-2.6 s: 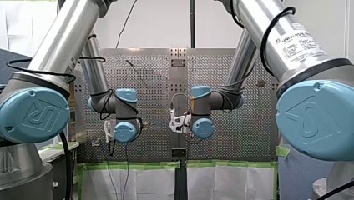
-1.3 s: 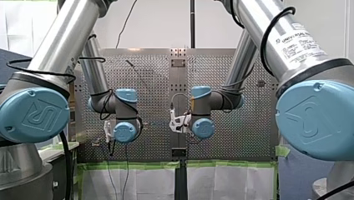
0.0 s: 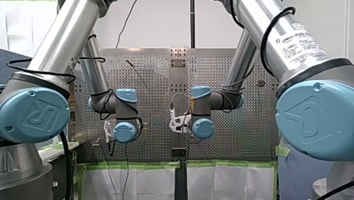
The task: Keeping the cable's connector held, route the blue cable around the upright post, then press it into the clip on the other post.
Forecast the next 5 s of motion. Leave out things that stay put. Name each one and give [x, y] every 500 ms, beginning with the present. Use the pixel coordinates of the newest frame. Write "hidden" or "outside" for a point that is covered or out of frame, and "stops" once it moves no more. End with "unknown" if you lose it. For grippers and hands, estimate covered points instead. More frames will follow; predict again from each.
blue cable: [127, 157] [127, 157] [127, 157] [126, 158] [125, 160] [122, 162] [120, 160] [121, 156] [121, 150] [121, 141] [121, 133]
robot's left gripper: [139, 122] [139, 122] [139, 122] [139, 122] [139, 122] [132, 129] [132, 129] [134, 122] [129, 112] [131, 91] [127, 76]
robot's right gripper: [190, 118] [190, 118] [190, 118] [189, 121] [191, 140] [191, 140] [191, 141] [186, 129] [181, 106] [178, 78] [179, 66]

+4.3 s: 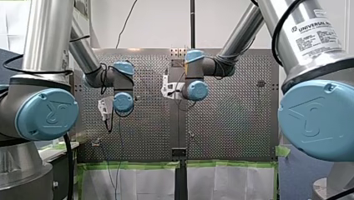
blue cable: [121, 145] [121, 136] [118, 130] [113, 123] [110, 117] [116, 118] [110, 123] [102, 125] [99, 128] [104, 131] [109, 133]
robot's left gripper: [130, 100] [129, 80] [126, 63] [126, 54] [123, 42] [122, 42] [116, 52] [117, 56] [118, 61] [123, 74] [124, 75]
robot's right gripper: [179, 90] [178, 68] [177, 64] [174, 55] [173, 39] [170, 38] [168, 43] [167, 52] [166, 60] [165, 72] [165, 87]

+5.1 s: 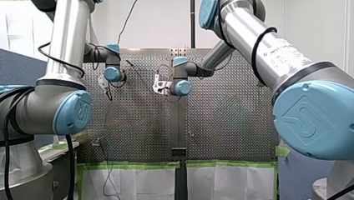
blue cable: [110, 134] [125, 134] [132, 128] [130, 123] [131, 120] [130, 120] [132, 120] [135, 121] [138, 122] stops
robot's left gripper: [124, 75] [126, 79] [127, 83] stops
robot's right gripper: [165, 89] [166, 97] [167, 112] [169, 131] [172, 144] [177, 156] [185, 171] [193, 174] [199, 179] [203, 172] [205, 158]

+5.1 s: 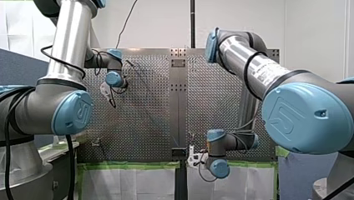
robot's left gripper: [126, 83] [126, 83] [125, 83] [126, 84] [125, 88] [123, 92] [121, 88] [119, 86] [118, 83] [119, 76] [117, 64]
robot's right gripper: [205, 155] [209, 151] [218, 148] [215, 148] stops

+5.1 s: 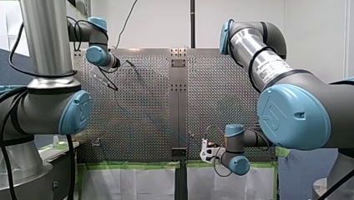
robot's left gripper: [117, 62] [116, 42] [120, 43] [120, 38] [124, 48] [125, 52] [124, 53] [123, 53] [121, 53] [121, 53] [133, 53]

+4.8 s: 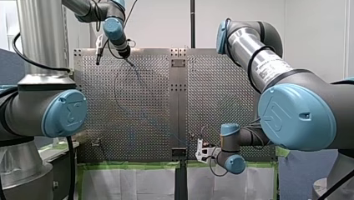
robot's left gripper: [128, 53] [141, 59] [149, 72] [149, 77] [148, 75] [144, 79] [143, 87] [143, 92] [142, 95] [142, 102] [144, 113]

